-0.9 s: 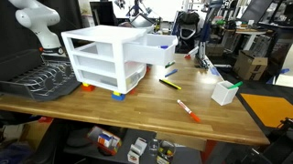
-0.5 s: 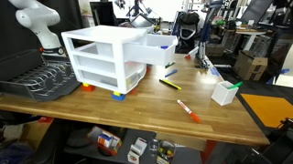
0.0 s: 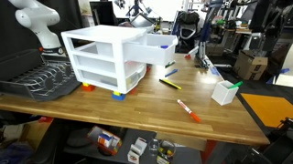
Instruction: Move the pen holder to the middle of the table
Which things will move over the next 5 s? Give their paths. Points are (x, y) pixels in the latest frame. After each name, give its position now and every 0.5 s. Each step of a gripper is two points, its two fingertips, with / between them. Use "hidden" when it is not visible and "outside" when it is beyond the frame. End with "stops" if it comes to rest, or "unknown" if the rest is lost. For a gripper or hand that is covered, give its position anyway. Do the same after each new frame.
white pen holder: (224, 93) (224, 93) (224, 93) (224, 93) (224, 93) (224, 93) (223, 93) (221, 92) (218, 86) (210, 76) (201, 73)
green marker: (230, 89) (230, 89) (230, 89) (230, 89) (230, 89) (230, 89) (229, 89) (227, 87) (223, 81) (215, 71) (205, 68)
gripper: (265, 50)/(254, 48) (262, 52)/(251, 51) (241, 68)/(228, 71) (236, 77)/(221, 82) (233, 84)/(217, 88) (227, 86)/(212, 89) (220, 89)/(208, 91) (218, 93)/(214, 94) (213, 83)/(211, 84) (206, 73)/(204, 74) (196, 71)/(195, 71)

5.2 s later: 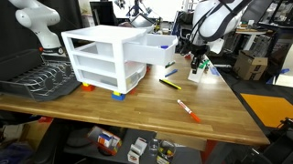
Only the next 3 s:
gripper: (195, 72)/(194, 73) (194, 71)/(194, 72) (196, 73)/(196, 74) (195, 70)/(195, 74) (196, 56)/(197, 63) (207, 55)/(208, 62) (217, 59)/(215, 66)

